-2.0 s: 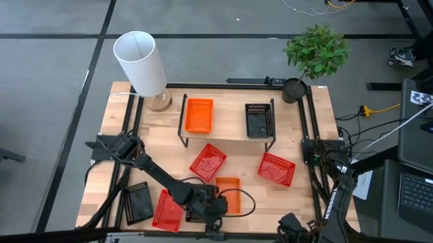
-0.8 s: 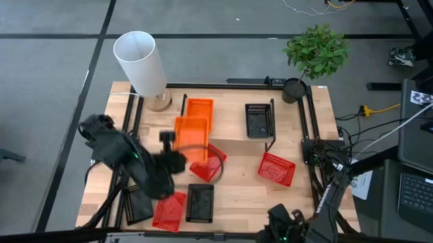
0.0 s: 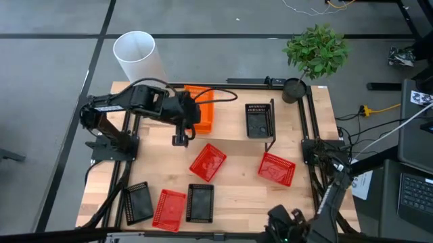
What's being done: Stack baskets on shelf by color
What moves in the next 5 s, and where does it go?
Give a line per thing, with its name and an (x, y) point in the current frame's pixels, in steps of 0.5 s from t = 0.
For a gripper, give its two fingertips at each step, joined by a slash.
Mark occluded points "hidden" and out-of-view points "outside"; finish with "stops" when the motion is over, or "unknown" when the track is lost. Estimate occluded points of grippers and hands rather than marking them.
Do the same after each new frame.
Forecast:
orange plastic basket: (198, 105) (198, 107) (198, 109) (198, 111) stops
red plastic basket: (277, 169) (277, 169) (277, 169) (277, 169) (277, 169) (277, 169) (277, 169) (277, 169) (275, 172) (269, 186) (269, 186)
robot's left gripper: (196, 122)/(196, 122) (192, 123)/(192, 123) (196, 126)/(196, 126) (196, 122)/(196, 124) (198, 124)/(198, 128) (200, 135)/(200, 142) (179, 172)/(178, 178) (170, 183)/(169, 191) stops
robot's right gripper: (266, 227)/(271, 223) (274, 230)/(279, 227) (273, 229)/(278, 226) (273, 229)/(278, 226) (273, 229)/(278, 226) (273, 230)/(278, 226) (265, 214)/(269, 209) (281, 178)/(283, 176) (273, 184)/(275, 182) (242, 188)/(244, 186) (270, 213)/(270, 209)

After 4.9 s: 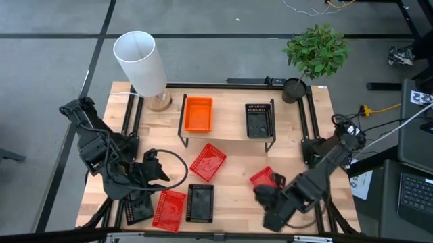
robot's right gripper: (262, 206)/(263, 203) (281, 218)/(281, 214) (278, 220)/(277, 216) (273, 219)/(273, 215) (285, 222)/(285, 218) (275, 218)/(275, 215) (275, 217)/(274, 214) (274, 211)/(274, 207) (271, 211)/(271, 208) (271, 211)/(271, 204) (276, 208)/(274, 196)

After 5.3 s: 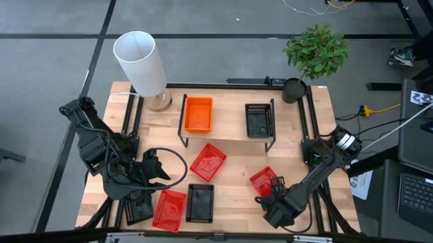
red plastic basket: (269, 186) (274, 187) (263, 197) (239, 162) (228, 124) (228, 119) stops
robot's left gripper: (172, 180)/(171, 188) (172, 180)/(171, 188) (172, 180)/(171, 187) (172, 180)/(172, 187) (173, 179)/(172, 186) (172, 178)/(172, 186) (172, 178)/(172, 186) (172, 178)/(172, 186) (172, 178)/(172, 186) (169, 189)/(169, 196) (134, 206)/(135, 212)
robot's right gripper: (278, 206)/(276, 195) (274, 204)/(274, 201) (267, 218)/(267, 218) (234, 183)/(234, 183) (225, 136)/(225, 136) (226, 140)/(226, 140) (226, 136)/(226, 134) (224, 135)/(225, 129) (222, 140)/(224, 134) (242, 177)/(244, 170) (263, 210)/(266, 203)

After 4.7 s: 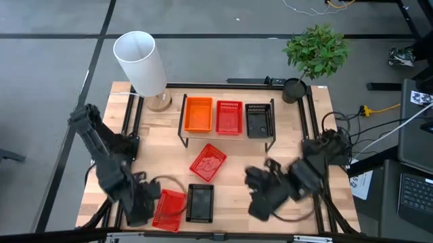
red plastic basket: (169, 210) (171, 210) (186, 209) (193, 208) stops
black plastic basket: (200, 203) (200, 203) (213, 201) (219, 200) (219, 200) (219, 200) (238, 178) (258, 153) (273, 120) (267, 116) (261, 118)
black plastic basket: (138, 203) (142, 203) (158, 198) (165, 196) stops
robot's left gripper: (148, 202)/(148, 209) (146, 207)/(147, 213) (199, 191)/(200, 197) (179, 189)/(179, 195) (169, 188)/(170, 194) (168, 187)/(169, 194) (168, 187)/(169, 194) (169, 186)/(170, 193) (171, 184)/(172, 190) (174, 180)/(175, 186) (174, 180)/(175, 186)
robot's right gripper: (251, 194)/(253, 187) (266, 214)/(270, 207) (265, 214)/(269, 208) (251, 214)/(254, 206) (227, 225)/(227, 218) (223, 221)/(223, 214) (241, 219)/(241, 218) (256, 171)/(256, 171) (274, 138)/(274, 138) (269, 134)/(269, 134) (265, 136)/(265, 136)

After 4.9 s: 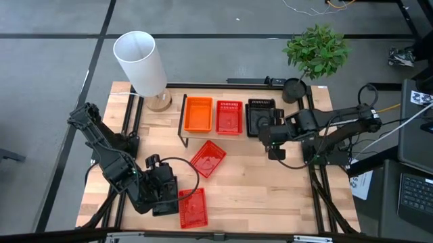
robot's right gripper: (265, 135)/(265, 135) (265, 137)/(265, 135) (265, 139)/(265, 132) (260, 128)/(263, 121) (258, 127)/(261, 121) (255, 126)/(258, 120) (240, 146)/(242, 139) (263, 156)/(265, 150) (258, 146)/(259, 141) (257, 144)/(259, 138) (234, 182)/(235, 176)

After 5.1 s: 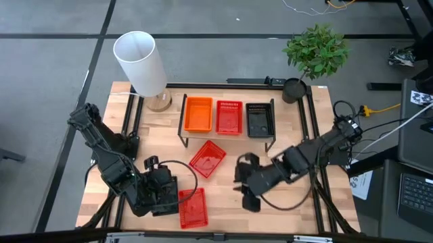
red plastic basket: (208, 159) (208, 159) (212, 164) (216, 170) (218, 172) (218, 172) (218, 172) (219, 167) stops
robot's left gripper: (172, 181)/(173, 187) (194, 170)/(196, 175) (211, 168)/(213, 173) (218, 173)/(220, 178) (225, 186)/(226, 193) (173, 184)/(174, 191) (163, 185)/(165, 191) stops
robot's right gripper: (234, 190)/(234, 183) (246, 205)/(248, 199) (247, 208)/(248, 201) (250, 212)/(252, 205) (256, 218)/(257, 211) (239, 209)/(241, 203) (220, 197)/(221, 191) (216, 192)/(217, 187) (219, 188)/(220, 182) (221, 188)/(221, 188) (215, 201)/(215, 201)

